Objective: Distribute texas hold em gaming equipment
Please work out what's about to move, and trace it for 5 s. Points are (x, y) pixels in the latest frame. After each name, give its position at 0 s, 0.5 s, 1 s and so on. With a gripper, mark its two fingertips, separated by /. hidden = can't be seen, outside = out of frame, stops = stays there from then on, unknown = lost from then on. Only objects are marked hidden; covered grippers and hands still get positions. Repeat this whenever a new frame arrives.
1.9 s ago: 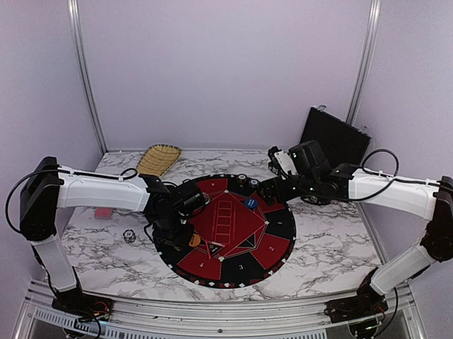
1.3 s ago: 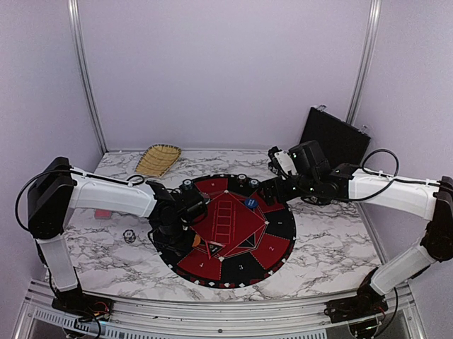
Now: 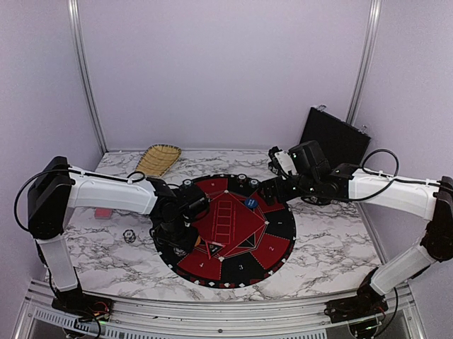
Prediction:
black and white poker chip stack: (129, 236) (129, 236) (129, 236) (129, 236) (129, 236) (129, 236) (129, 236) (129, 236) (136, 229) (144, 222) (153, 215)
left gripper: (168, 247)/(190, 252) (157, 233)/(180, 237) (132, 223)/(156, 226) (119, 229)/(141, 230) (116, 236)/(137, 237) (120, 239)/(136, 239) (122, 239)/(136, 239) (122, 239)/(136, 239) (129, 231)/(143, 232) (137, 223)/(151, 225) (146, 216)/(160, 218)

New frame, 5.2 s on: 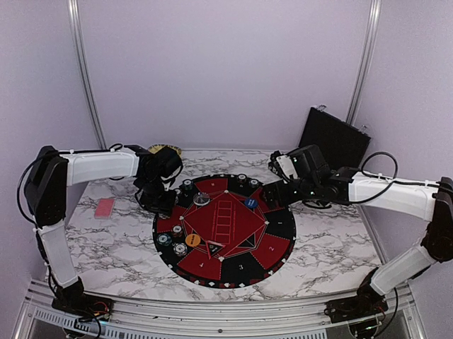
black and white poker chip stack: (163, 213) (192, 211) (211, 211) (216, 213) (217, 214) (217, 215) hidden hidden hidden hidden hidden
left gripper: (156, 213)/(170, 215) (185, 211)/(199, 213) (205, 210)/(218, 213) (209, 212)/(223, 215) (210, 214)/(225, 218) (207, 211)/(228, 217) (191, 203)/(206, 206) (171, 193)/(178, 193) (150, 184)/(149, 181) (143, 181)/(138, 178) (142, 182)/(138, 178)
right gripper: (260, 196)/(270, 208) (264, 197)/(274, 209) (268, 200)/(277, 211) (269, 201)/(278, 213) (269, 201)/(278, 213) (265, 203)/(274, 215) (250, 206)/(259, 218) (232, 209)/(240, 221) (213, 213)/(221, 224) (209, 214)/(215, 224) (211, 215)/(217, 222)

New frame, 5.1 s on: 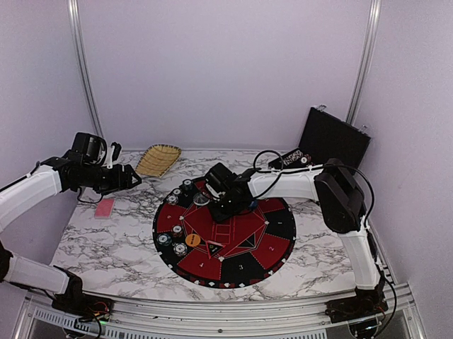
right gripper: (211, 215)/(217, 222) (213, 214)/(219, 220) (221, 203)/(227, 209) (226, 194)/(233, 199) (229, 190)/(236, 196) (229, 190)/(236, 196) (229, 190)/(236, 196) (229, 189)/(238, 196) (230, 191)/(241, 201) (231, 188)/(241, 199) (238, 182)/(246, 194)

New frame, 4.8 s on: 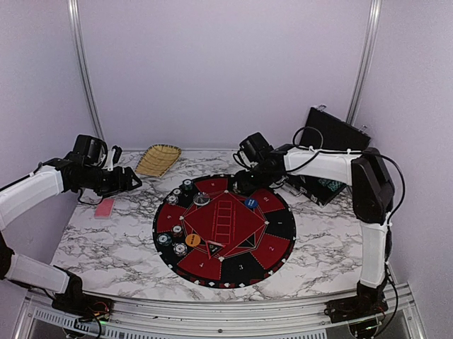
red-backed deck of cards: (104, 208) (104, 208) (104, 208) (104, 208) (104, 208) (104, 208) (104, 208) (105, 208) (112, 209) (119, 210) (125, 210)
left gripper: (142, 184)/(138, 180) (140, 191)/(137, 186) (136, 192)/(134, 186) (121, 200)/(126, 193) (89, 205)/(110, 198) (91, 205)/(114, 203) (92, 210)/(115, 208) (96, 209)/(115, 208) (102, 210)/(123, 210) (109, 211)/(130, 211) (115, 212)/(137, 213)
right gripper: (234, 183)/(243, 195) (244, 181)/(250, 194) (247, 175)/(252, 188) (246, 162)/(254, 176) (237, 158)/(249, 175) (234, 163)/(249, 179) (234, 163)/(250, 179) (234, 163)/(250, 179) (234, 164)/(249, 179) stops

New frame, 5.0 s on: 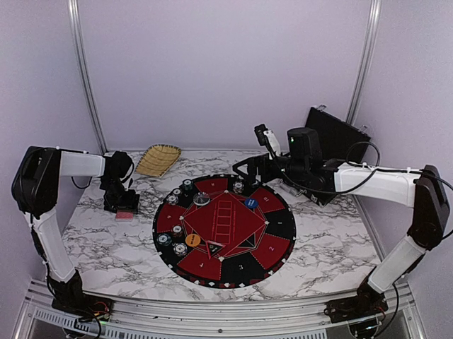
red-backed deck of cards: (125, 210) (125, 210) (125, 210) (123, 214) (129, 212) (138, 207) (163, 199) (179, 203) (185, 205) (190, 207) (196, 209)
left gripper: (115, 212)/(137, 213) (115, 212)/(136, 213) (115, 212)/(135, 213) (113, 214)/(134, 217) (118, 211)/(139, 214) (129, 204)/(149, 210) (154, 195)/(172, 202) (169, 199)/(188, 208) (174, 201)/(193, 210) (180, 203)/(198, 213) (185, 205)/(202, 215)
right gripper: (232, 167)/(248, 181) (232, 167)/(248, 181) (232, 169)/(248, 182) (231, 171)/(246, 184) (229, 174)/(244, 185) (227, 174)/(242, 186) (227, 176)/(241, 187) (226, 183)/(235, 193) (221, 187)/(230, 197) (216, 192)/(225, 202) (212, 196)/(220, 206)

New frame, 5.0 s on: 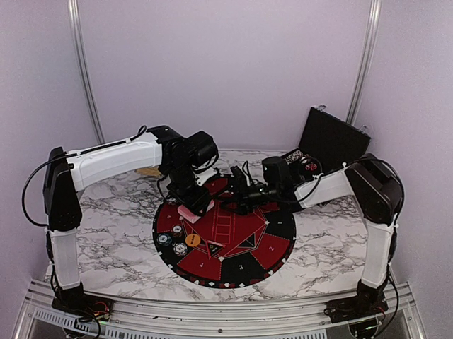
right gripper: (212, 196)/(220, 206) (209, 198)/(215, 209) (207, 198)/(211, 209) (206, 199)/(210, 208) (206, 200)/(210, 208) (207, 200)/(211, 206) (208, 200)/(211, 205) (205, 200)/(209, 209) (205, 201)/(208, 209) (207, 201)/(210, 205) (208, 198)/(211, 201)

